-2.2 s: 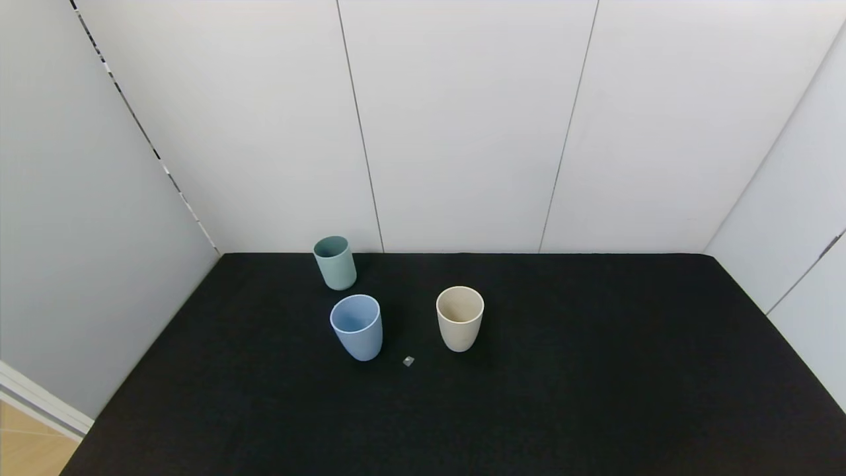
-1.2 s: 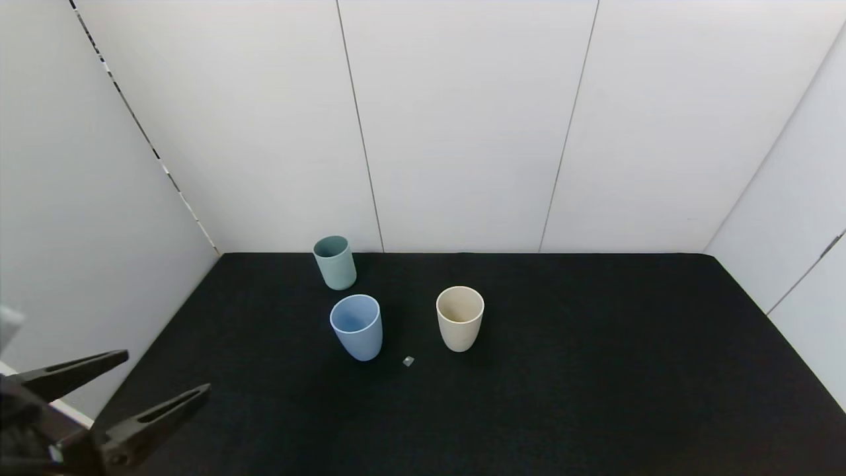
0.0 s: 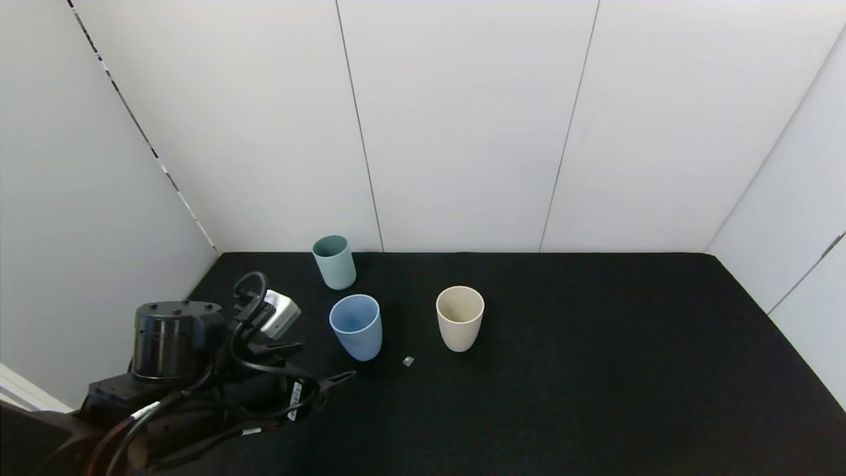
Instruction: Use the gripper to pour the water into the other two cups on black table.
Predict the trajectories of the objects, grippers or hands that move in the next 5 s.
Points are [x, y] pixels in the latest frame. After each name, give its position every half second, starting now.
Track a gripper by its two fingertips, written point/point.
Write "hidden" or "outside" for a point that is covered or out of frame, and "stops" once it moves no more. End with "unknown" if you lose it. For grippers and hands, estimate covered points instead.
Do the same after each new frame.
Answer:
light blue cup: [357, 327] [357, 327] [357, 327] [357, 326] [357, 325] [358, 324] [357, 322] [355, 320] [353, 319] [317, 302] [282, 280]
robot's left gripper: [297, 350]/[348, 376] [314, 341]/[363, 364] [324, 327]/[371, 348] [330, 311]/[376, 328] [335, 306]/[380, 323] [338, 302]/[382, 318] [340, 300]/[383, 315] [345, 302]/[378, 314] [341, 299]/[376, 311] [312, 287]/[348, 298] [264, 254]/[303, 268]

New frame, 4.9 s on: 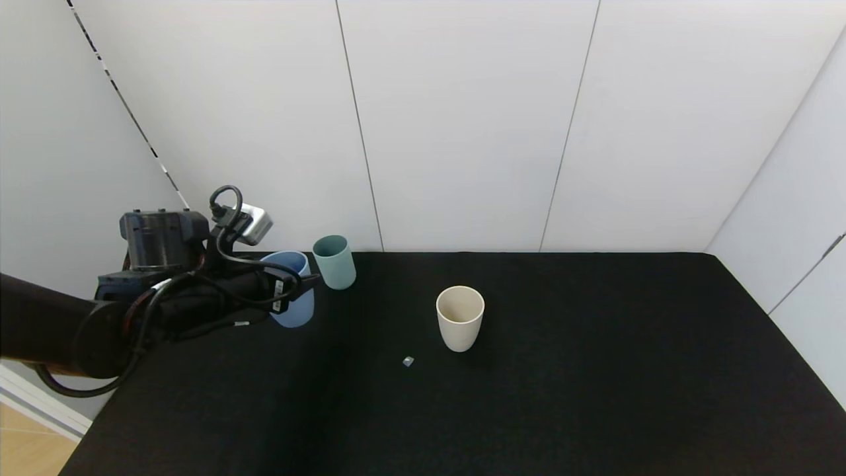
light blue cup: [287, 288] [269, 256] [267, 245] [269, 247] [274, 245] [277, 243] [280, 243] [281, 243] [280, 240] stops
robot's left gripper: [274, 266]/[312, 279] [253, 228]/[292, 245] [255, 220]/[291, 239] [259, 222]/[291, 244] [266, 222]/[295, 246] [276, 217]/[304, 244] [277, 218]/[302, 246] [275, 217]/[298, 247] [273, 212]/[296, 243] [277, 209]/[297, 242] [280, 209]/[298, 243]

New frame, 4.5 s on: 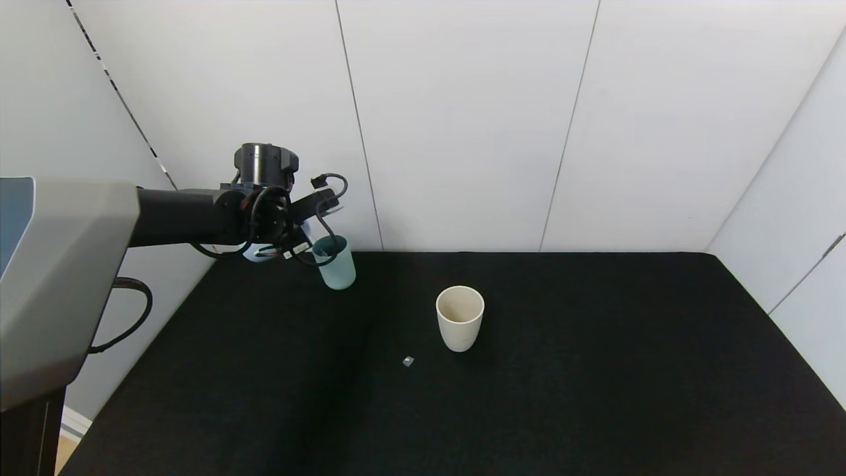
light blue cup: [279, 238] [281, 236] [283, 233] [284, 231] [284, 231] [284, 232] [280, 239] [280, 246] [293, 251] [332, 264] [368, 274]
robot's left gripper: [277, 209]/[298, 242] [280, 209]/[298, 243] [282, 207]/[299, 242] [283, 206]/[299, 241] [282, 204]/[297, 240] [282, 205]/[301, 239] [276, 210]/[303, 241] [273, 218]/[305, 247] [278, 219]/[314, 246] [320, 232]/[356, 261] [370, 241]/[404, 273]

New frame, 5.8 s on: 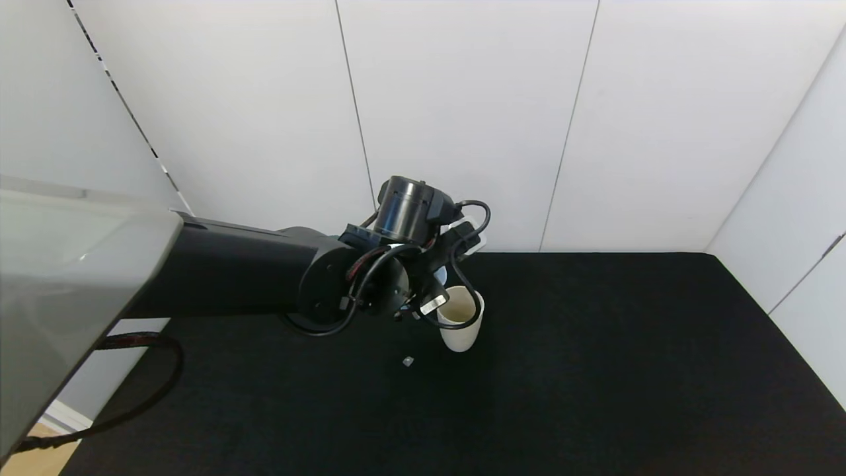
light blue cup: [412, 278] [416, 277] [422, 276] [426, 275] [428, 273] [428, 273] [428, 273] [425, 274] [413, 279] [389, 290] [357, 300]
robot's left gripper: [408, 250]/[432, 288] [410, 253]/[428, 294] [416, 246]/[430, 287] [418, 242]/[429, 284] [424, 241]/[431, 284] [427, 243]/[430, 286] [431, 245]/[432, 288] [432, 245]/[434, 288] [415, 245]/[427, 289] [371, 265]/[401, 301] [334, 278]/[378, 297]

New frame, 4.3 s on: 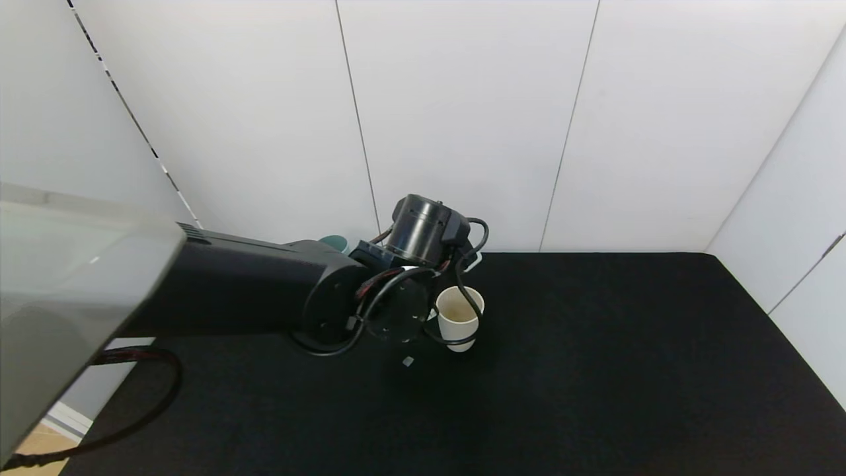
light blue cup: [399, 287] [368, 297] [345, 301] [338, 309] [341, 317] [345, 324] [346, 332] stops
robot's left gripper: [389, 257]/[413, 296] [341, 276]/[382, 301] [324, 274]/[371, 284] [313, 290]/[358, 295] [318, 304]/[361, 309] [327, 310]/[368, 314] [329, 315]/[369, 320] [324, 313]/[373, 319] [317, 303]/[371, 309] [302, 291]/[363, 300] [255, 282]/[327, 292]

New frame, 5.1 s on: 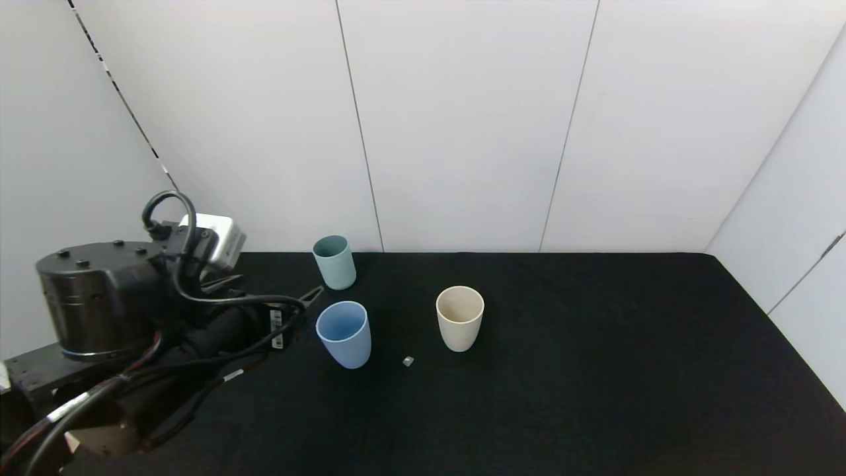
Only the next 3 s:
robot's left gripper: [240, 282]/[316, 292] [188, 310]/[274, 320] [131, 341]/[221, 353] [50, 422]/[146, 442] outside outside outside

